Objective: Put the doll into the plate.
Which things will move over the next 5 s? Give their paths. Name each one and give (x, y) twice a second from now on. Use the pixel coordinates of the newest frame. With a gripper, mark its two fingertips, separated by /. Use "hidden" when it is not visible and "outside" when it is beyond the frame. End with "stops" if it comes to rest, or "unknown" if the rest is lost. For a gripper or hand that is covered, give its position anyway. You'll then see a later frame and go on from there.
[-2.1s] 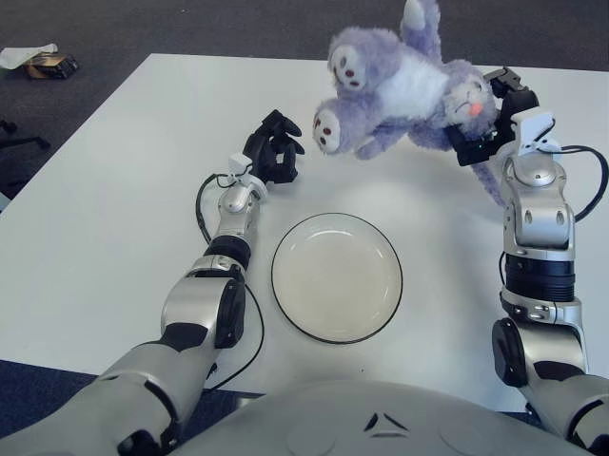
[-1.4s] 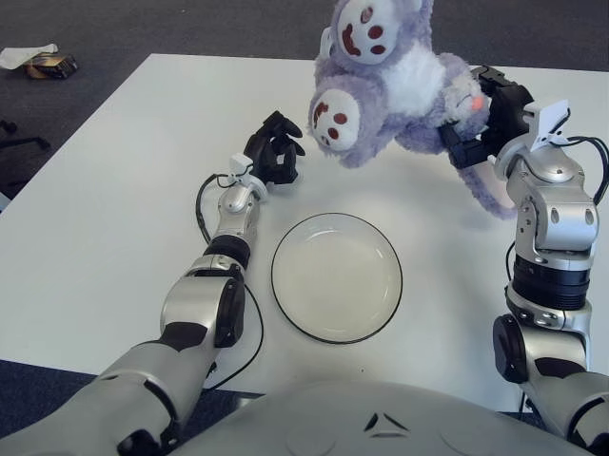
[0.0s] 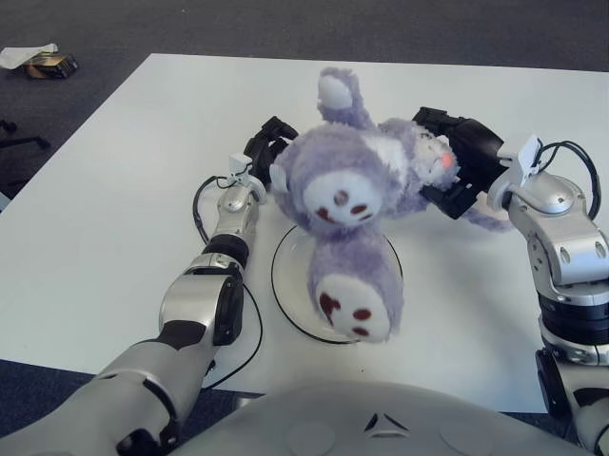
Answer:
purple plush rabbit doll: (364, 194) (353, 210) (343, 225) (333, 241) (324, 240) (315, 238) (310, 235) (310, 232) (310, 232) (309, 233) (309, 238)
left gripper: (288, 149)/(298, 136) (288, 149)/(298, 135) (288, 148)/(298, 135) (288, 147)/(299, 134) (288, 148)/(300, 135) (288, 148)/(301, 137) (288, 148)/(302, 138) (288, 148)/(302, 138) (289, 148)/(302, 138) (291, 150)/(306, 136) (293, 158)/(310, 138)
right gripper: (422, 191)/(414, 120) (416, 200)/(404, 130) (410, 210)/(395, 141) (404, 219)/(385, 152) (390, 203)/(378, 149) (375, 186)/(370, 145) (367, 175)/(367, 143) (370, 173)/(369, 140) (378, 163)/(380, 130) (402, 141)/(409, 108) (430, 126)/(444, 93)

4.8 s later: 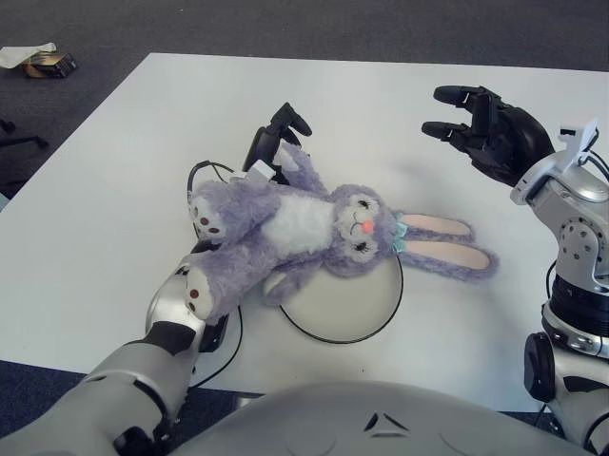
left gripper: (293, 154)/(310, 133) (293, 163)/(310, 144) (294, 165)/(312, 145) (290, 166)/(306, 148) (282, 158)/(296, 141) (270, 139)/(277, 131) (261, 142)/(267, 133) stops
right gripper: (422, 127)/(435, 94) (441, 123)/(457, 91) (443, 123)/(460, 90) (448, 149)/(466, 118) (450, 164)/(473, 138) (461, 185)/(478, 164) (460, 186)/(478, 166) (458, 186)/(473, 163) (462, 188)/(474, 162) (475, 173)/(481, 157) (487, 159)/(488, 152)

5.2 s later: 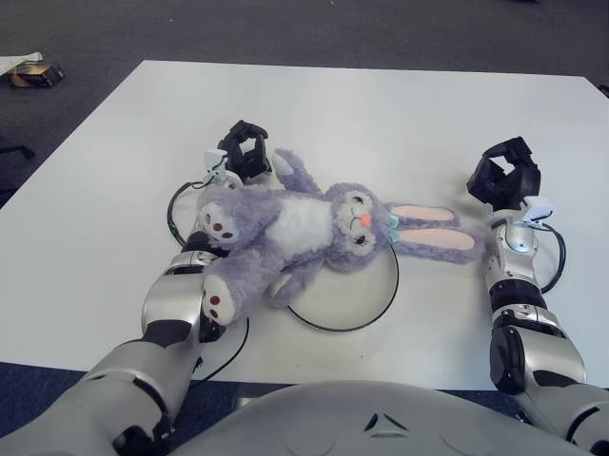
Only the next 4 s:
left gripper: (261, 138)/(266, 135) (264, 136)/(269, 134) (272, 136)/(277, 133) (275, 134)/(279, 131) (276, 135)/(281, 132) (275, 143)/(281, 139) (274, 147)/(280, 142) (274, 150)/(279, 144) (273, 152)/(279, 146)
right gripper: (482, 159)/(483, 154) (485, 161)/(486, 156) (482, 164)/(483, 160) (476, 163)/(478, 157) (472, 174)/(474, 168) (474, 183)/(476, 177) (476, 185)/(478, 179) stops

